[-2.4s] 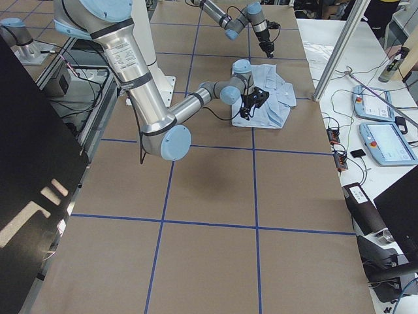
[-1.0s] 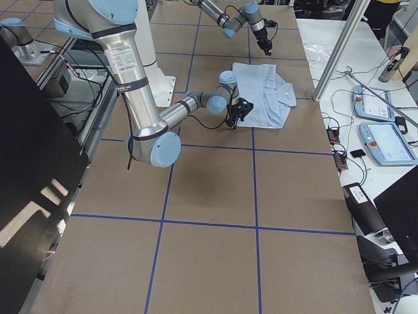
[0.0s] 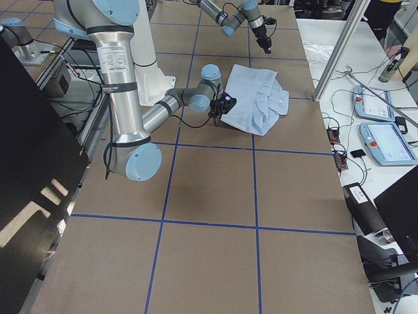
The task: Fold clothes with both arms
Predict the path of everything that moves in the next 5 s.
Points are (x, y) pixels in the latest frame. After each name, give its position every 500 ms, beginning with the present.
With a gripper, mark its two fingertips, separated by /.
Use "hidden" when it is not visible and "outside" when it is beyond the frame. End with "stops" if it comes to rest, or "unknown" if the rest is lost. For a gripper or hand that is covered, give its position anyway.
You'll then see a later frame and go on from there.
light blue shirt: (254, 100) (229, 106) (205, 112) (193, 114) (193, 114) (194, 114) (199, 111) (204, 109) (211, 105) (224, 101) (234, 97)
robot's left gripper: (267, 54)/(270, 54) (260, 50)/(262, 50) (245, 50)/(248, 50) (225, 60)/(229, 59) (211, 72)/(216, 73) (209, 78)/(214, 80) (210, 79)/(213, 81) (214, 79)/(214, 79) (246, 74)/(246, 74) (267, 75)/(267, 75) (271, 77)/(271, 77)
robot's right gripper: (225, 118)/(225, 118) (188, 113)/(188, 113) (148, 105)/(148, 105) (155, 97)/(147, 103) (200, 91)/(188, 101) (216, 93)/(206, 105) (218, 95)/(207, 107) (218, 96)/(207, 108) (218, 96)/(207, 108) (217, 95)/(207, 107) (217, 92)/(207, 104)

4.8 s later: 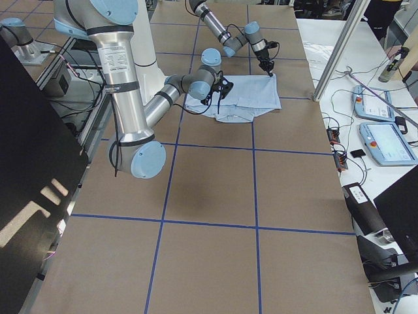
robot's left gripper: (271, 76)/(271, 76) (272, 76)/(273, 76) (266, 68)/(268, 69) (260, 55)/(261, 56) (257, 42)/(257, 44) (254, 36)/(254, 38) (254, 36)/(254, 38) (254, 36)/(254, 37) (254, 35)/(254, 36) (253, 32)/(253, 34) (252, 31)/(252, 33)
robot's right gripper: (216, 92)/(207, 104) (218, 90)/(209, 103) (212, 88)/(207, 102) (199, 91)/(200, 102) (194, 93)/(199, 101) (195, 97)/(203, 103) (196, 99)/(204, 105) (197, 100)/(205, 106) (199, 107)/(207, 112) (195, 116)/(203, 122) (194, 112)/(200, 119)

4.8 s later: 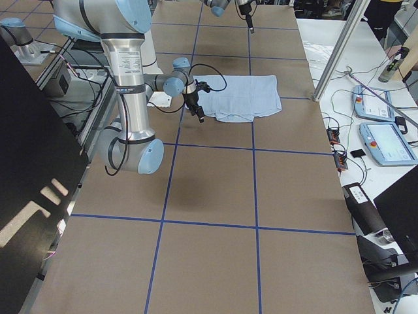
robot's right gripper: (194, 115)/(202, 122) (191, 101)/(193, 110) (191, 93)/(184, 103) (195, 95)/(184, 103) (196, 97)/(185, 104) (196, 100)/(185, 106) (195, 101)/(185, 108) (194, 102)/(184, 108) (193, 103)/(184, 108) (191, 105)/(186, 107) (189, 104)/(189, 104)

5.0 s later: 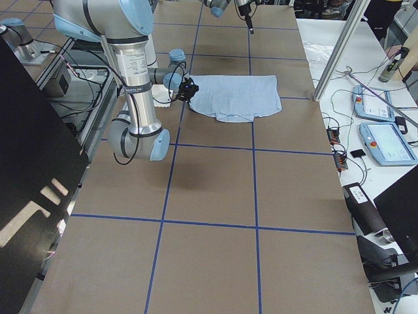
robot's left gripper: (252, 32)/(252, 34) (245, 39)/(247, 40) (219, 54)/(224, 53) (196, 68)/(201, 68) (188, 74)/(194, 75) (187, 75)/(192, 76) (188, 76)/(192, 77) (188, 76)/(191, 77) (189, 77)/(190, 78) (193, 72)/(193, 72) (207, 63)/(207, 63)
robot's right gripper: (189, 104)/(189, 104) (190, 102)/(189, 102) (190, 101)/(189, 101) (190, 100)/(190, 100) (190, 100)/(190, 100) (190, 100)/(190, 100) (190, 100)/(190, 100) (189, 101)/(189, 101) (189, 101)/(189, 101) (190, 97)/(190, 97) (204, 87)/(204, 87)

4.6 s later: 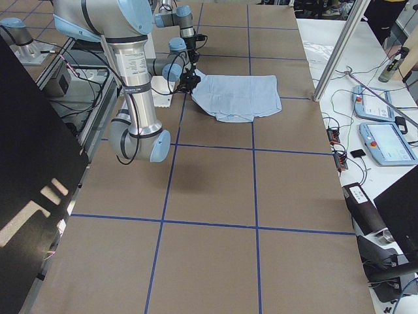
light blue shirt: (236, 97) (242, 97) (249, 97) (253, 96) (255, 96) stops
robot's left gripper: (194, 71)/(194, 71) (210, 62)/(210, 62) (235, 55)/(235, 55) (257, 59)/(257, 59) (271, 66)/(271, 66) (274, 70)/(274, 70) (274, 71)/(274, 71) (275, 67)/(279, 68) (277, 51)/(280, 53) (277, 27)/(277, 30) (272, 12)/(270, 16)
robot's right gripper: (191, 96)/(190, 96) (207, 86)/(207, 86) (233, 82)/(233, 82) (259, 84)/(259, 84) (272, 90)/(272, 90) (276, 96)/(275, 96) (281, 96)/(278, 98) (286, 93)/(278, 100) (293, 96)/(284, 106) (295, 116)/(291, 129) (299, 137)/(298, 153)

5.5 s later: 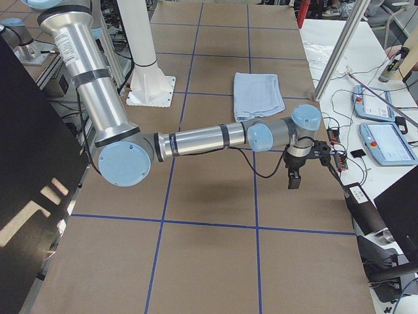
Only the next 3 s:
robot's right gripper: (286, 170)/(290, 190) (266, 186)/(271, 207) (250, 186)/(254, 207) (245, 189)/(248, 211) (242, 189)/(245, 210) (242, 189)/(245, 210) (244, 184)/(249, 205)

